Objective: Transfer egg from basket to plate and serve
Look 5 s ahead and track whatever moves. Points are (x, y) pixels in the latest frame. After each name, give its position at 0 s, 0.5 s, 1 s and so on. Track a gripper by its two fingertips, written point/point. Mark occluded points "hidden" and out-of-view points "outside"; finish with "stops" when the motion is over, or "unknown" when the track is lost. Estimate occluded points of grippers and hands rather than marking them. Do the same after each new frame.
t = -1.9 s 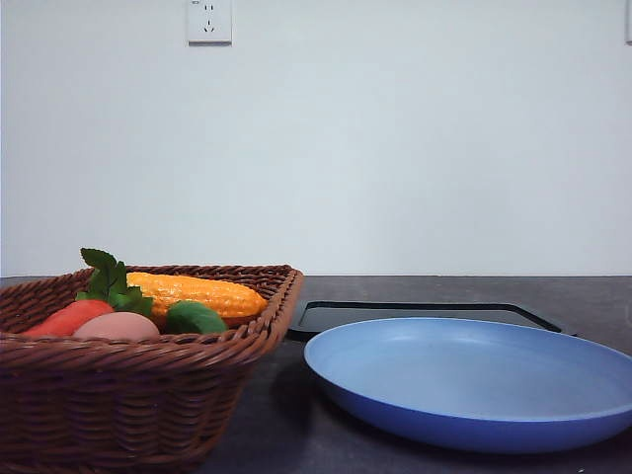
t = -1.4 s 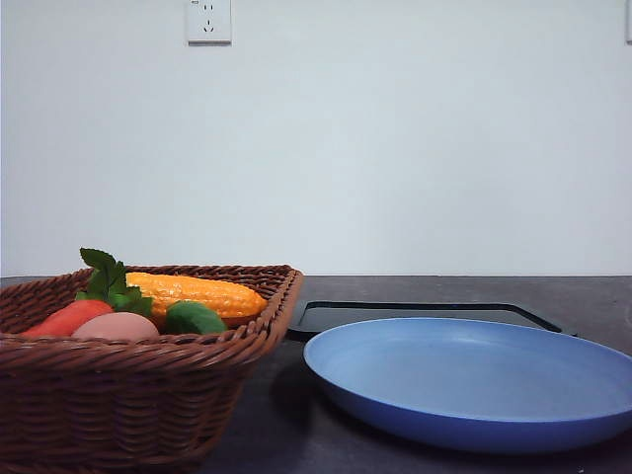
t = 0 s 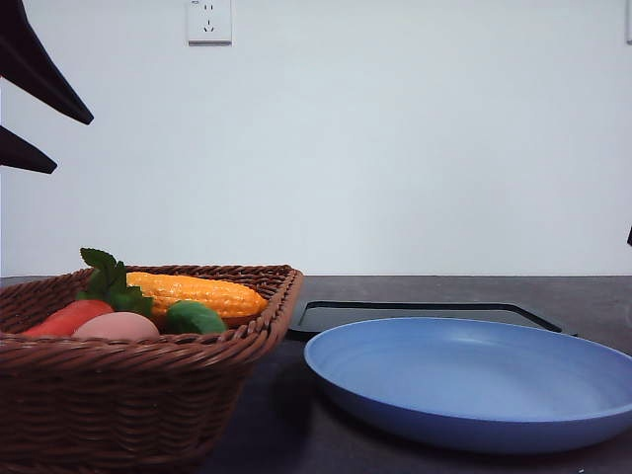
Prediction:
pinkish-brown egg: (117, 338) (117, 338) (117, 338) (117, 338) (117, 338) (117, 338) (117, 338) (114, 338) (103, 338) (137, 262) (271, 106)
blue plate: (480, 381) (480, 381) (483, 373) (487, 364) (495, 318) (514, 243) (533, 217) (533, 217) (533, 217) (522, 206) (487, 201)
robot's left gripper: (59, 158)/(87, 119) (59, 158)/(86, 120) (59, 158)/(86, 120) (59, 158)/(86, 119) (74, 162)/(109, 109) (83, 222)/(132, 200) (129, 337)/(180, 330) (121, 371)/(173, 367) (119, 379)/(147, 378) (148, 310)/(166, 307) (317, 86)/(335, 73)
robot's right gripper: (629, 241)/outside (607, 279)/outside (576, 362)/(602, 376) (584, 384)/(584, 384) (598, 276)/(598, 276) (630, 199)/(630, 199) outside outside outside outside (595, 174)/(595, 174)

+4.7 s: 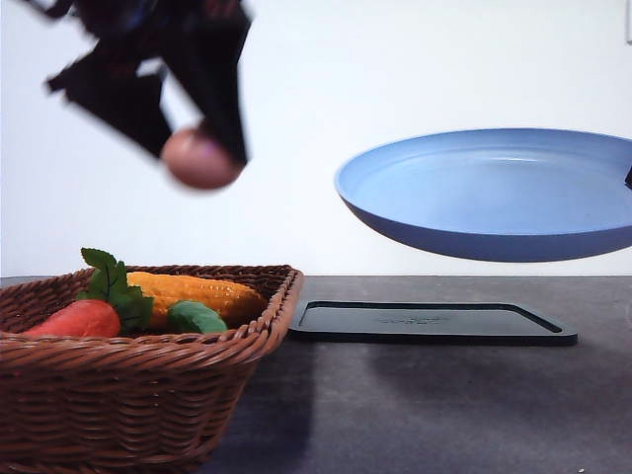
pinkish-brown egg: (202, 158) (331, 61) (366, 129) (371, 143) (377, 157) (393, 203) (399, 244) (405, 265) (412, 282) (382, 296) (360, 294)
blue plate: (510, 194) (467, 207) (434, 213) (438, 213) (442, 213) (436, 258) (424, 267) (418, 278) (413, 292) (417, 302) (421, 304)
robot's left gripper: (213, 189)/(230, 183) (364, 67)/(385, 52) (399, 145)/(423, 132) (414, 194)/(443, 184) (395, 201)/(466, 175) (314, 1)/outside outside outside outside outside outside
robot's right gripper: (625, 175)/(625, 175) (577, 191)/(577, 191) (544, 198)/(544, 198) (545, 200)/(545, 200) (545, 200)/(545, 200) (556, 226)/(556, 226) (519, 262)/(519, 262) (490, 246)/(490, 246) (467, 292)/(467, 292) (494, 309)/(494, 309) (495, 301)/(519, 314)

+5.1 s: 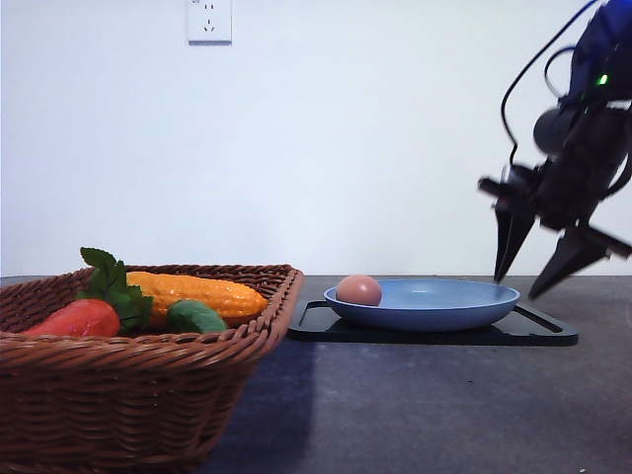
robot's left gripper: outside outside (44, 22)/(44, 22) outside outside outside outside outside outside stops
robot's right gripper: (498, 290)/(522, 302) (510, 136)/(510, 136) (493, 51)/(493, 51) (520, 72)/(520, 72) (527, 100)/(527, 100) (527, 100)/(527, 100) (527, 100)/(527, 100) (527, 100)/(527, 100) (527, 100)/(527, 100) (527, 100)/(527, 100) outside

